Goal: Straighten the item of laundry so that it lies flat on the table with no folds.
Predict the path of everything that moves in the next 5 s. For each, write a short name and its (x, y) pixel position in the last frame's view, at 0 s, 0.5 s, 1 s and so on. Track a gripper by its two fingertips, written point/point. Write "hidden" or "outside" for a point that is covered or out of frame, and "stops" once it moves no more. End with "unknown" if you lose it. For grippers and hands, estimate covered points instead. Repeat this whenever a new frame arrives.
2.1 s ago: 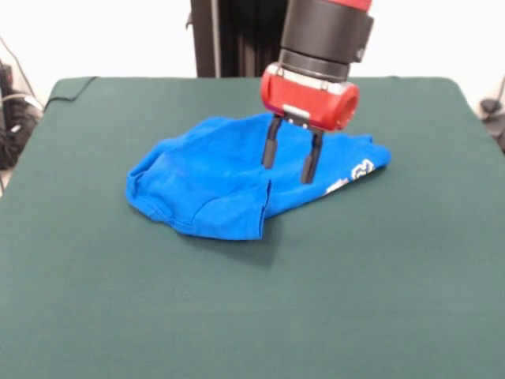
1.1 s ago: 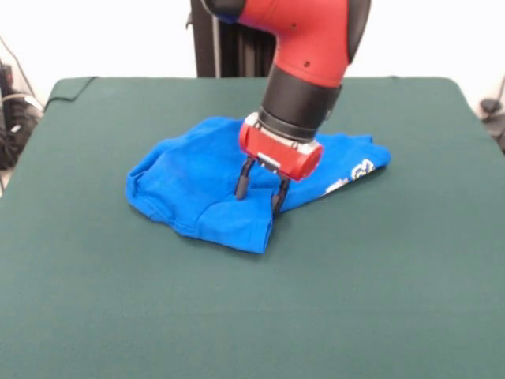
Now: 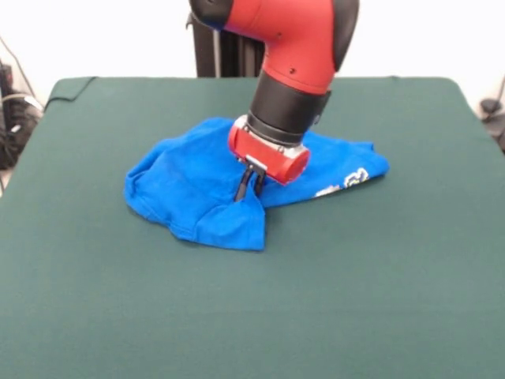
blue T-shirt: (241, 179) (244, 194) (252, 215) (253, 227) (253, 236) stops
gripper: (243, 207)/(243, 207) (251, 200)/(251, 200) (260, 212)/(260, 212) (294, 226)/(268, 212) (334, 221)/(305, 209) (331, 202)/(304, 190) (333, 201)/(308, 188) (352, 190)/(326, 177) (309, 166)/(287, 151) (255, 149)/(236, 133) (244, 158)/(227, 145)

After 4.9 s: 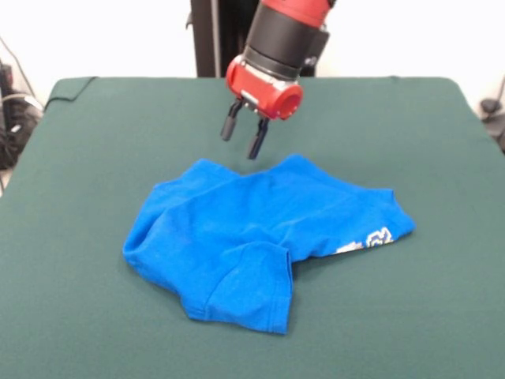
gripper: (245, 156)/(228, 142) (239, 164)/(222, 151) (234, 165)/(217, 153) (228, 164)/(211, 153) (181, 143)/(168, 130) (170, 127)/(158, 112) (186, 134)/(172, 120) (185, 146)/(171, 132) (189, 163)/(174, 149) (200, 168)/(184, 154) (215, 176)/(200, 162)

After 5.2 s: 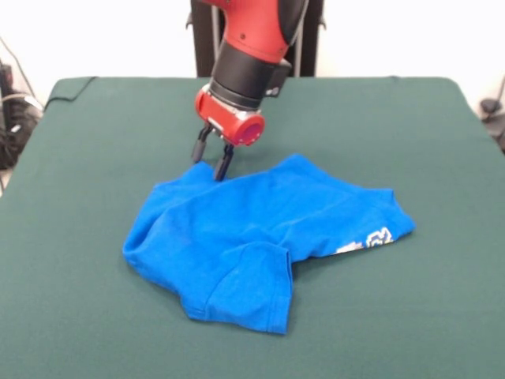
blue T-shirt: (253, 237) (253, 237) (252, 237) (252, 237) (251, 236) (249, 235) (242, 232) (226, 223) (210, 207) (211, 196) (214, 187)
gripper: (213, 177)/(198, 163) (209, 179)/(194, 166) (201, 179)/(186, 166) (192, 173)/(184, 165) (180, 169)/(180, 169) (162, 171)/(162, 171) (143, 162)/(143, 162) (140, 146)/(140, 146) (153, 131)/(153, 131) (182, 124)/(182, 124) (211, 114)/(211, 114)

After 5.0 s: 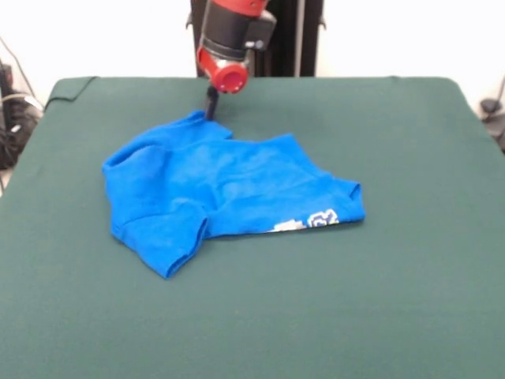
blue T-shirt: (214, 189) (215, 173) (211, 161) stops
gripper: (208, 116)/(208, 116) (209, 92)/(209, 92) (181, 84)/(181, 84) (177, 99)/(173, 86) (180, 97)/(175, 83) (175, 63)/(171, 48) (174, 62)/(170, 48) (190, 84)/(182, 70) (203, 107)/(191, 93) (239, 138)/(228, 125) (285, 147)/(272, 135)

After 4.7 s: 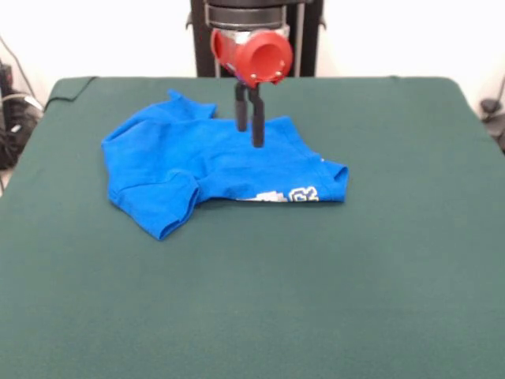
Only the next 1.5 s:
gripper: (256, 144)/(245, 131) (304, 143)/(289, 132) (378, 100)/(357, 84) (391, 102)/(377, 85)

